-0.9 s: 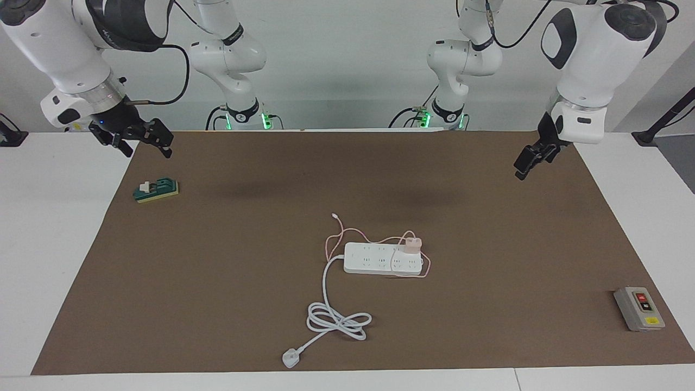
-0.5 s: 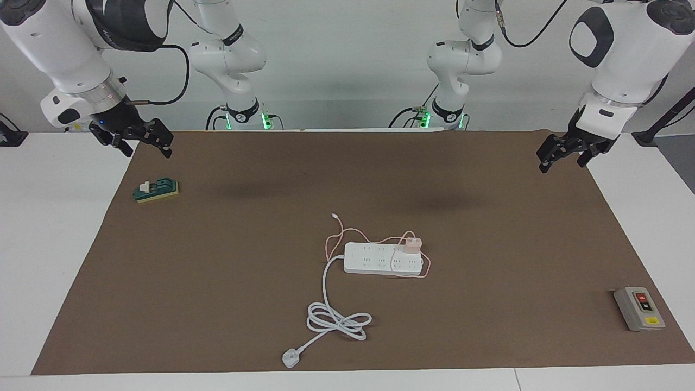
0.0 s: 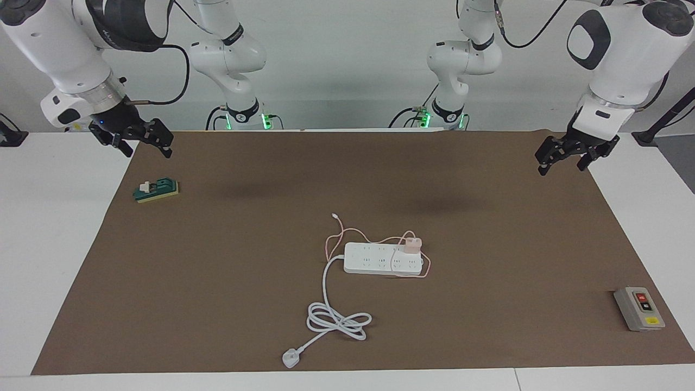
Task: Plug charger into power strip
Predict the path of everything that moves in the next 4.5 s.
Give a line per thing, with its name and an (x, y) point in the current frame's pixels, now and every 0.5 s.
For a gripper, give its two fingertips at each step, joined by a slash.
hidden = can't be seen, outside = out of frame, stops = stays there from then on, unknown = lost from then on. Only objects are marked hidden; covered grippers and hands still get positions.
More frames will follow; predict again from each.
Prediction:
robot's left gripper: (544, 171)/(580, 167) (538, 160)/(573, 156) (532, 160)/(568, 158) (525, 160)/(559, 158) stops

